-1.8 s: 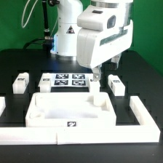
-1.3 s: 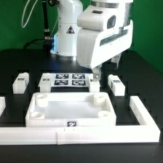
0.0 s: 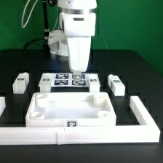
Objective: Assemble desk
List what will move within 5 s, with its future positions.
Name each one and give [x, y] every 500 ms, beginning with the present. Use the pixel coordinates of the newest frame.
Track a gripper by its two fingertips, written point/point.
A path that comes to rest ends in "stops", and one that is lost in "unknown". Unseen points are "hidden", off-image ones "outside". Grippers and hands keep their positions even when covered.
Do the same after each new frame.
white square tabletop: [71, 110] [71, 110] [71, 110] [72, 109] [74, 110] [86, 112] [97, 114] stops
gripper: [76, 79]/[75, 68] [66, 93]/[65, 83] [66, 102]/[65, 93] [66, 98]/[66, 97] [66, 98]/[65, 97] [68, 99]/[68, 98] [88, 102]/[88, 101] [89, 103]/[88, 101] [89, 107]/[87, 97] [89, 108]/[87, 97] [94, 98]/[96, 88]

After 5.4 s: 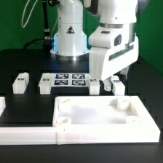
white table leg: [116, 85] [116, 85] [116, 85] [116, 85] [116, 85] [116, 85] [116, 85] [117, 83] [118, 81] [120, 74] [123, 66]
gripper: [110, 89]/[120, 81] [109, 89]/[126, 83] [116, 85]/[138, 82] [114, 82]/[136, 80] [113, 82]/[134, 80] [113, 85]/[134, 83] [110, 88]/[130, 86] [116, 88]/[125, 87] [116, 88]/[125, 87] [117, 62]/[126, 61] [120, 65]/[130, 63]

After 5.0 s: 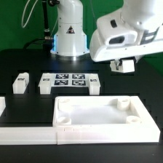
white table leg: [123, 66] [128, 55] [132, 64] [135, 76] [139, 87] [139, 92] [140, 97] [139, 99] stops
gripper: [120, 65]/[130, 63] [126, 49]/[137, 46] [128, 52]/[139, 49] [132, 52]/[144, 51] [132, 68]/[144, 67] [135, 72]/[147, 71] [135, 79]/[146, 78] [133, 83]/[145, 81] [127, 84]/[150, 81] [126, 84]/[151, 81] [127, 88]/[153, 83]

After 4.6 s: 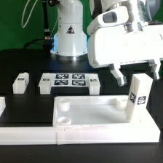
white table leg: [139, 99] [139, 99] [139, 99] [139, 99] [140, 98] [138, 97] [139, 98] [137, 99] [136, 99] stops
gripper: [126, 84]/[151, 81] [129, 87]/[154, 82] [128, 86]/[153, 79] [134, 88]/[161, 82] [139, 86]/[155, 85] [135, 83]/[150, 84] [133, 83]/[144, 85] [130, 83]/[149, 86] [122, 87]/[153, 85] [130, 88]/[153, 83] [135, 87]/[147, 85]

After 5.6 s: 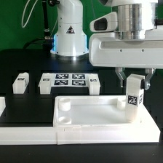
gripper: [129, 87]/[142, 88] [129, 86]/[140, 88] [124, 86]/[153, 85] [128, 88]/[148, 82] [130, 88]/[144, 83] [132, 86]/[145, 86] [131, 86]/[143, 88] [126, 85]/[148, 89] [124, 86]/[153, 86] [128, 91]/[147, 83] [131, 90]/[144, 85]

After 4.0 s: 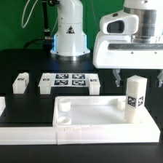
white square tabletop: [97, 114] [97, 114] [97, 114] [97, 114] [97, 114] [97, 113] [97, 113] [96, 114] [96, 114] [97, 113] [93, 110]
white table leg: [135, 101] [136, 101] [137, 101] [137, 101] [136, 101] [137, 101] [138, 101] [135, 101] [135, 101] [137, 101] [130, 101]
gripper: [124, 86]/[153, 86] [128, 91]/[147, 83] [131, 90]/[144, 85] [133, 88]/[146, 87] [132, 87]/[144, 90] [134, 86]/[142, 91] [140, 86]/[141, 90] [134, 84]/[152, 91] [127, 87]/[157, 91] [127, 91]/[153, 92] [126, 91]/[140, 93]

